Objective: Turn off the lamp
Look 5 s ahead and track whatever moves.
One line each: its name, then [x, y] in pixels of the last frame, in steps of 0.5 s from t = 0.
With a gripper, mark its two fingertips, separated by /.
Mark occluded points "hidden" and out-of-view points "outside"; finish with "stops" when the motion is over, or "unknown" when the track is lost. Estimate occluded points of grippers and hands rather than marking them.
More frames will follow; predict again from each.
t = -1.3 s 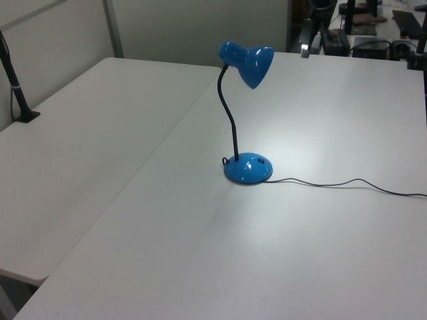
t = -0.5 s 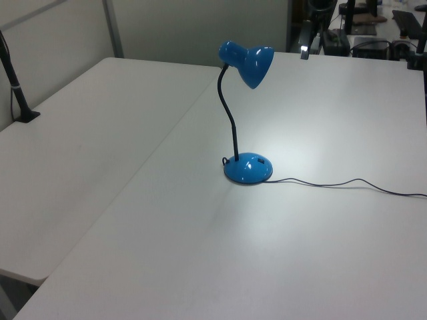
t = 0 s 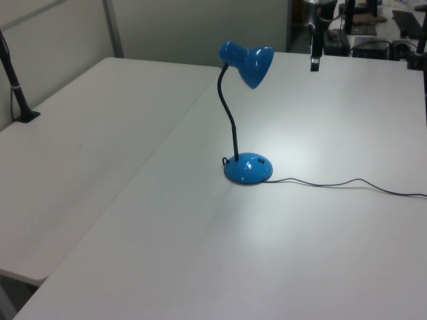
gripper: [314, 59]/[314, 70] [306, 97]/[307, 103] [281, 138]/[281, 138] [267, 154]/[267, 154] [265, 157]/[265, 157] [264, 161]/[264, 161] [264, 162]/[264, 162] [270, 166]/[270, 166] [295, 166]/[295, 166] [326, 98]/[324, 109] [321, 55]/[312, 66]

